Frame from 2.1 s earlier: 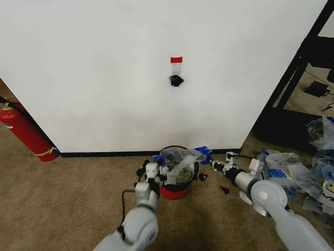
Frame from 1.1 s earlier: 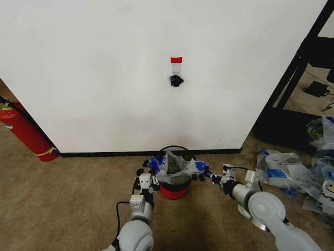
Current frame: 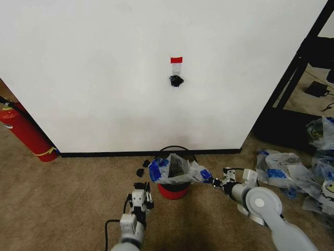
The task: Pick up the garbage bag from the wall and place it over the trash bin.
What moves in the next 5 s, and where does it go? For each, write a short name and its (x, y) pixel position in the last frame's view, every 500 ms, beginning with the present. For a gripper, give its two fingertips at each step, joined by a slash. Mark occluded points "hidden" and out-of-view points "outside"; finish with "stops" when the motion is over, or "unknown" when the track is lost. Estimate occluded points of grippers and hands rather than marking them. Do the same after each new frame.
translucent plastic bag with blue handles: (178, 170) (178, 169) (178, 169) (178, 169) (178, 169) (179, 171) (181, 174) stops
robot's left gripper: (147, 184)/(149, 184) (148, 180)/(160, 178) (144, 173)/(163, 170) (153, 174)/(163, 172) (159, 172)/(159, 172) (158, 180)/(158, 180) (158, 186)/(158, 186) (160, 188)/(160, 188) (159, 189)/(159, 189) (157, 188)/(158, 188) (152, 190)/(164, 188)
robot's right gripper: (210, 178)/(210, 178) (209, 176)/(209, 176) (208, 176)/(208, 176) (208, 176)/(208, 176) (207, 176)/(207, 176) (208, 179)/(208, 179) (211, 180)/(211, 180) (209, 177)/(209, 177) (207, 177)/(206, 177) (206, 175)/(206, 175) (208, 175)/(204, 173)

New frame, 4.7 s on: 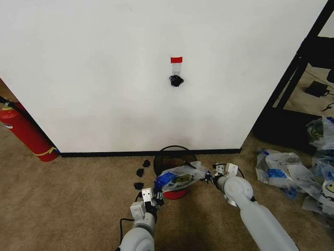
robot's left gripper: (157, 189)/(161, 188) (149, 189)/(165, 187) (145, 192)/(165, 191) (144, 194)/(165, 194) (140, 191)/(162, 191) (143, 164)/(162, 168) (163, 147)/(178, 156) (160, 143)/(172, 153) (163, 149)/(171, 155) (167, 155)/(168, 156) (162, 154)/(162, 154)
robot's right gripper: (206, 175)/(206, 175) (210, 175)/(203, 172) (217, 175)/(202, 170) (223, 177)/(207, 172) (224, 176)/(208, 174) (231, 168)/(213, 174) (247, 176)/(227, 182) (258, 175)/(237, 181) (255, 173)/(234, 179) (257, 171)/(235, 176) (256, 171)/(235, 175)

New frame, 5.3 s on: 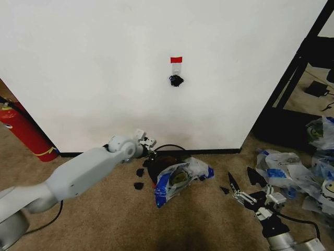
translucent plastic bag with blue handles: (182, 177) (174, 171) (171, 167) (172, 167) (172, 171) stops
black mesh trash bin with red base: (169, 168) (158, 169) (154, 171) (156, 174) (157, 177) stops
robot's left gripper: (158, 155)/(158, 155) (139, 157)/(139, 156) (131, 166)/(131, 166) (139, 175)/(139, 175) (140, 179)/(140, 179) (140, 182)/(143, 181) (134, 180)/(147, 173) (123, 173)/(142, 166) (129, 161)/(150, 159) (130, 157)/(151, 156) (124, 155)/(145, 155)
robot's right gripper: (253, 170)/(232, 174) (252, 166)/(230, 169) (250, 166)/(228, 168) (247, 167)/(225, 170) (247, 169)/(226, 171) (247, 169)/(225, 171) (247, 169)/(225, 171) (242, 166)/(221, 168) (235, 149)/(215, 152) (218, 156)/(201, 157) (203, 159)/(186, 160)

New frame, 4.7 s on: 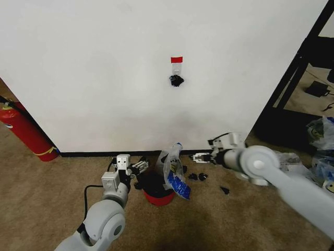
translucent plastic bag with blue handles: (173, 171) (173, 171) (173, 171) (173, 171) (173, 170) (175, 168) (179, 165) (193, 158) (206, 161) stops
black mesh trash bin with red base: (159, 177) (159, 177) (159, 177) (159, 177) (159, 177) (160, 175) (164, 172) (177, 164) (190, 166) stops
robot's left gripper: (124, 155)/(145, 155) (124, 154)/(145, 154) (123, 153)/(144, 152) (122, 153)/(143, 152) (124, 154)/(145, 153) (123, 154)/(145, 154) (127, 150)/(148, 150) (153, 138)/(173, 142) (189, 138)/(210, 144) (195, 142)/(211, 147) (201, 145)/(206, 146)
robot's right gripper: (207, 154)/(190, 156) (197, 161)/(180, 162) (192, 168)/(176, 169) (188, 171)/(173, 172) (182, 174)/(176, 174) (178, 169)/(178, 169) (181, 162)/(180, 162) (197, 156)/(196, 156) (209, 159)/(209, 159) stops

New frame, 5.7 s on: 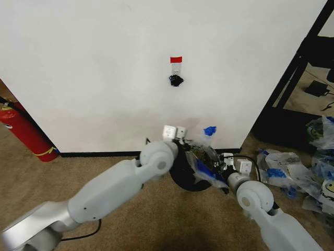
translucent plastic bag with blue handles: (205, 159) (195, 155) (193, 155) (192, 155) (191, 155) (190, 154) stops
black mesh trash bin with red base: (194, 165) (193, 166) (192, 163) (192, 159) (192, 155) (192, 153) stops
robot's left gripper: (188, 141)/(188, 141) (169, 143)/(169, 143) (160, 145)/(160, 145) (150, 162)/(150, 162) (159, 171)/(160, 171) (152, 165)/(157, 166) (155, 149)/(173, 157) (184, 156)/(200, 165) (181, 153)/(193, 159) (187, 157)/(192, 160) (188, 169)/(189, 169)
robot's right gripper: (213, 159)/(213, 159) (211, 159)/(211, 159) (211, 155)/(211, 155) (211, 148)/(211, 148) stops

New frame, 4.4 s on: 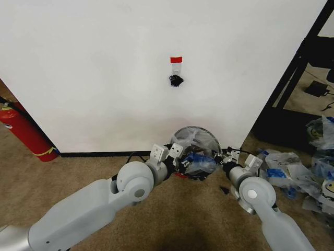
translucent plastic bag with blue handles: (192, 153) (190, 152) (189, 154) (188, 157) (187, 159) (188, 159) (189, 160) (189, 160) (191, 160) (194, 160) (195, 161)
black mesh trash bin with red base: (194, 153) (193, 152) (191, 152) (190, 154) (188, 156) (187, 158) (188, 159) (189, 159) (192, 158) (195, 158) (196, 158)
robot's left gripper: (186, 157)/(192, 160) (188, 166)/(188, 166) (189, 183)/(189, 183) (189, 188)/(189, 188) (188, 188)/(188, 188) (185, 188)/(185, 188) (182, 187)/(182, 187) (174, 187)/(183, 193) (163, 183)/(181, 194) (158, 168)/(174, 175) (184, 166)/(189, 169)
robot's right gripper: (213, 150)/(213, 150) (213, 150)/(213, 150) (211, 150)/(211, 150) (211, 152)/(210, 152) (208, 155)/(208, 155) (208, 156)/(208, 156) (209, 160)/(209, 160) (209, 160)/(209, 160) (212, 158)/(212, 158) (214, 157)/(214, 157) (215, 157)/(215, 157)

